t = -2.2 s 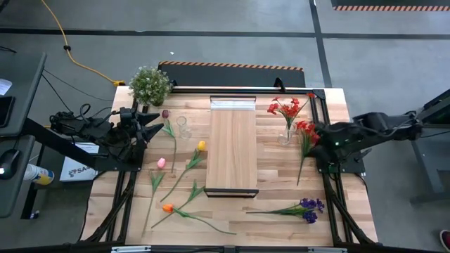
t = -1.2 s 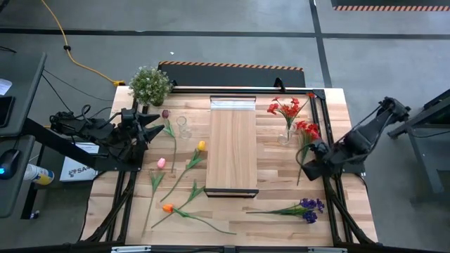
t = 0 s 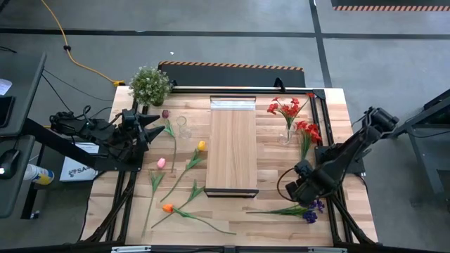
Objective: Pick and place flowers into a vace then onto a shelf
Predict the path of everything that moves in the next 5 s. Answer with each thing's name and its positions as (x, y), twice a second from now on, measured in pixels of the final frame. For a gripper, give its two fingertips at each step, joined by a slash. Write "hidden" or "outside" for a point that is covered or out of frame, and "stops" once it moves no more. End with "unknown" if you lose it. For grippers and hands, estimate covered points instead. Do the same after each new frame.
red flower bunch: (306, 142) (306, 142) (306, 142) (306, 142) (306, 142) (303, 142) (294, 142) (294, 143) (302, 142) (308, 139) (313, 135)
robot's right gripper: (302, 186)/(305, 184) (300, 175)/(303, 174) (301, 173)/(307, 170) (297, 169)/(304, 167) (296, 169)/(302, 168) (296, 170)/(301, 170) (297, 172)/(297, 171) (301, 172)/(302, 172) (304, 169)/(304, 169) (307, 166)/(307, 166) (316, 160)/(316, 160)

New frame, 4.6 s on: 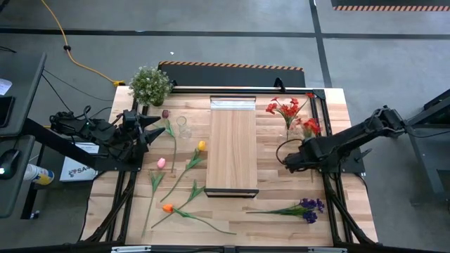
red flower bunch: (309, 138) (314, 134) (315, 131) (312, 122) (310, 114) (314, 105) (325, 95) (337, 82) (358, 64) (387, 38) (382, 31)
robot's right gripper: (312, 164)/(312, 164) (316, 160)/(316, 160) (314, 157)/(315, 157) (309, 149)/(309, 149) (305, 140)/(305, 140) (309, 133)/(309, 133) (315, 123)/(315, 123) (325, 112)/(325, 112) (333, 97)/(333, 97) (349, 71)/(349, 71) (342, 65)/(342, 65)

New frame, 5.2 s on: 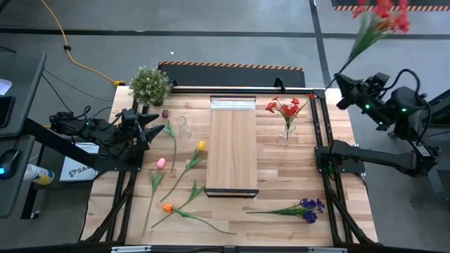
red flower bunch: (371, 34) (347, 47) (345, 58) (331, 70) (326, 74) (317, 77) (314, 79) (314, 80) (309, 84) (305, 88) (303, 92)
robot's right gripper: (333, 74)/(333, 74) (328, 88)/(328, 88) (327, 98)/(327, 98) (314, 105)/(314, 105) (308, 109)/(308, 109) (303, 111)/(303, 111) (302, 111)/(302, 111) (298, 111)/(298, 111) (296, 114)/(296, 114) (297, 115)/(297, 115) (294, 119)/(294, 119)

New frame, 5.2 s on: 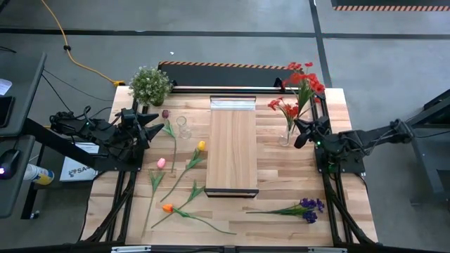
red flower bunch: (303, 93) (300, 95) (300, 95) (300, 94) (300, 96) (298, 99) (297, 102) (297, 104) stops
robot's right gripper: (294, 120)/(294, 120) (292, 121)/(292, 121) (293, 120)/(293, 120) (292, 120)/(293, 120) (293, 120)/(293, 120) (292, 122)/(294, 121) (291, 124)/(293, 123) (291, 124)/(293, 123) (290, 124)/(293, 122) (291, 121)/(294, 119) (296, 113)/(298, 111)

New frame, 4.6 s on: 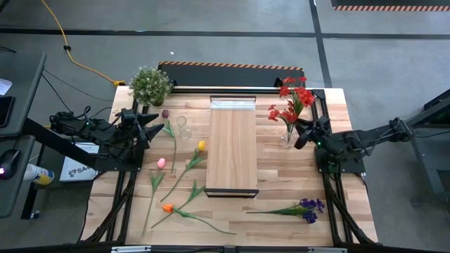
robot's left gripper: (159, 115)/(164, 125) (159, 115)/(164, 125) (159, 115)/(164, 125) (159, 115)/(164, 125) (159, 115)/(164, 124) (159, 114)/(163, 123) (159, 114)/(164, 123) (163, 121)/(165, 131) (164, 125)/(165, 135) stops
robot's right gripper: (292, 120)/(294, 118) (297, 111)/(299, 109) (305, 105)/(307, 103) (316, 101)/(318, 98) (317, 102)/(319, 98) (310, 104)/(312, 101) (296, 134)/(295, 130) (299, 142)/(297, 138) (315, 156)/(311, 151) (317, 175)/(313, 169) (300, 184)/(296, 179)

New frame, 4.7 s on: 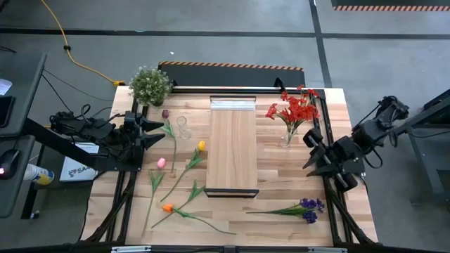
robot's right gripper: (307, 176)/(303, 170) (295, 192)/(292, 186) (287, 205)/(286, 200) (288, 214)/(287, 210) (285, 215)/(285, 210) (284, 217)/(284, 209) (280, 220)/(280, 212) (279, 219)/(280, 211) (280, 218)/(280, 211) (280, 215)/(280, 214) (281, 216)/(281, 216)

